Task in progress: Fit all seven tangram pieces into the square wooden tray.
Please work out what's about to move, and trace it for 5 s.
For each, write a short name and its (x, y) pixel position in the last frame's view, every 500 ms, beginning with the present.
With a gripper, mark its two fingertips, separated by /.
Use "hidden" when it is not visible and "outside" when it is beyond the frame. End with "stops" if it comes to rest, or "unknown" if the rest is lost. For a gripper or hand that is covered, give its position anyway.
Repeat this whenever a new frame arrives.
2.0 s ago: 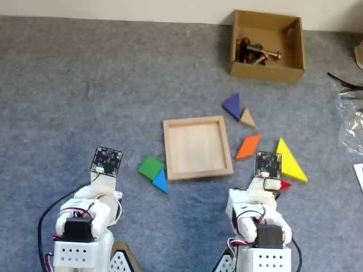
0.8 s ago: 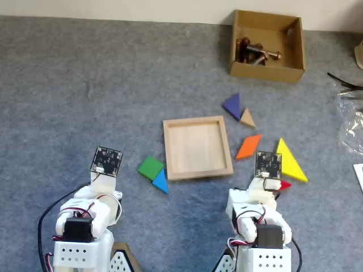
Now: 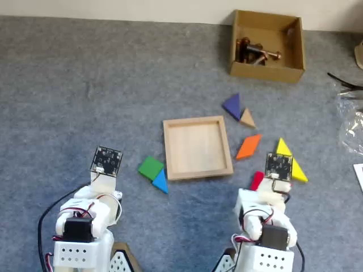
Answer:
right gripper: (263, 197)/(269, 198) (278, 196)/(284, 197) (287, 184)/(293, 186) (291, 172)/(297, 173) (287, 159)/(293, 161) (282, 150)/(289, 151) (280, 153)/(289, 154) (289, 157)/(299, 156) (290, 165)/(303, 160) (283, 172)/(299, 164) (276, 179)/(296, 168)

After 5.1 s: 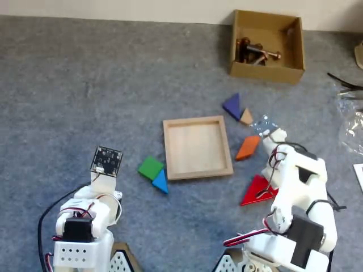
large red triangle: (261, 191) (261, 191) (261, 191) (261, 191) (261, 191) (261, 191) (261, 192) (261, 193) (260, 195) (258, 198) (258, 199)
right gripper: (275, 180)/(295, 168) (275, 178)/(296, 167) (272, 176)/(294, 165) (271, 175)/(295, 165) (271, 174)/(295, 165) (271, 175)/(294, 165) (270, 177)/(293, 165) (269, 179)/(291, 164) (269, 181)/(288, 164) (268, 183)/(286, 164) (271, 182)/(289, 163)

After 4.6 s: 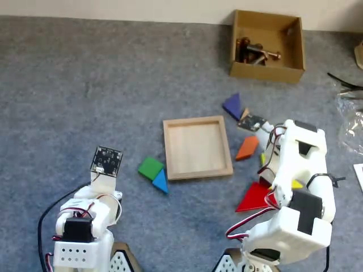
large yellow triangle: (278, 175) (282, 174) (287, 173) stops
right gripper: (268, 184)/(285, 164) (272, 181)/(290, 163) (276, 179)/(295, 162) (278, 175)/(298, 158) (279, 171)/(298, 154) (282, 175)/(300, 157) (280, 182)/(298, 164) (280, 183)/(297, 166) (281, 185)/(297, 168) stops

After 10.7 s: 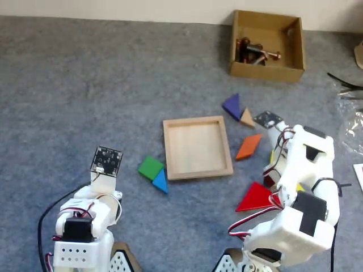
large yellow triangle: (282, 174) (274, 167) (265, 161) (263, 160) (264, 160) (263, 160) (263, 160) (263, 160) (263, 162) (262, 162) (259, 160)
orange parallelogram: (248, 147) (248, 147) (247, 146) (246, 146) (245, 146) (244, 146) (243, 145) stops
right gripper: (270, 184)/(288, 169) (264, 176)/(282, 162) (258, 168)/(276, 155) (256, 167)/(274, 155) (252, 164)/(272, 156) (250, 163)/(271, 157) (250, 163)/(271, 157) (249, 163)/(270, 157) (249, 163)/(269, 157) (249, 162)/(269, 157) (246, 159)/(265, 154)

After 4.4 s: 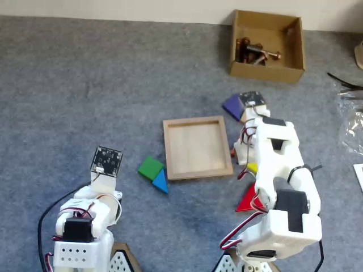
large yellow triangle: (263, 162) (261, 162) (248, 156) (237, 153) (226, 151) (221, 150) (220, 151) (221, 152) stops
right gripper: (250, 162)/(269, 157) (248, 160)/(268, 155) (236, 155)/(255, 150) (225, 151)/(244, 146) (214, 148)/(233, 143) (209, 146)/(228, 141) (208, 147)/(227, 142) (209, 148)/(228, 143) (209, 147)/(229, 143) (209, 148)/(229, 142) (210, 150)/(229, 144)

